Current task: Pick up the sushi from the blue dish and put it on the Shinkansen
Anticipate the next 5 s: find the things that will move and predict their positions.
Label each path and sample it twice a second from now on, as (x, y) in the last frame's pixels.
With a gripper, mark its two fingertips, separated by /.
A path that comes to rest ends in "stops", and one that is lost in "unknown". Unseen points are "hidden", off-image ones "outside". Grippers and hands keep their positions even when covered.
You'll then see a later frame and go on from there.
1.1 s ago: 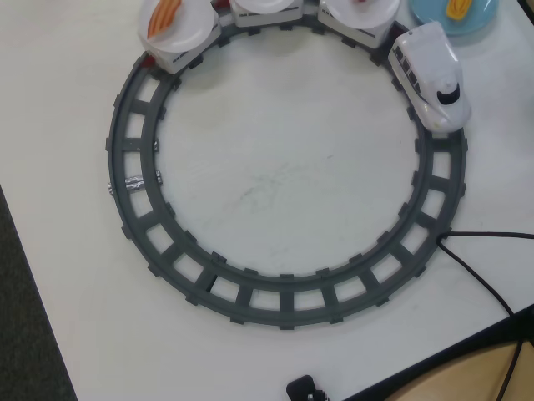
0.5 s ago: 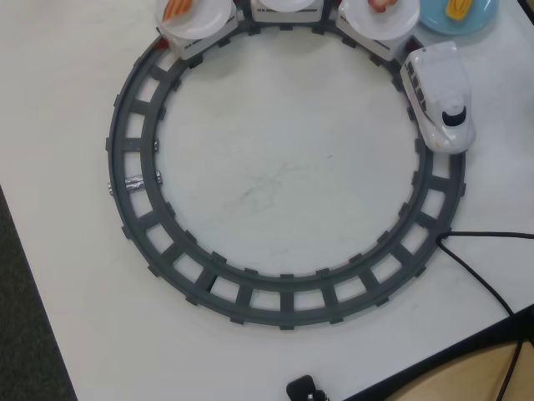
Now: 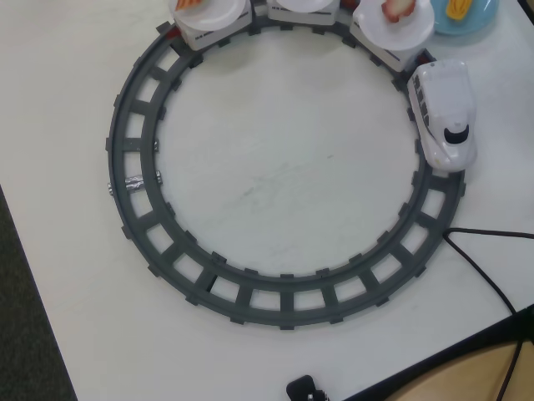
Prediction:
yellow egg sushi: (459, 4) (459, 4) (459, 4) (459, 4) (462, 6) (487, 4) hidden hidden hidden hidden (431, 68)
white toy Shinkansen train: (444, 115) (447, 132) (450, 149) (448, 165) (445, 181) (440, 197) (432, 212) (422, 228) (411, 242) (400, 255) (385, 267)
red and white octopus sushi: (400, 6) (414, 16) (427, 29) (438, 43) (448, 58) (455, 75) (461, 92) (466, 111) (468, 130) (468, 148) (466, 165)
white robot gripper: outside outside outside outside (453, 3)/(474, 11) outside (469, 0)/(487, 8) (439, 17)/(457, 25) (419, 35)/(439, 42) (419, 45)/(442, 53) outside

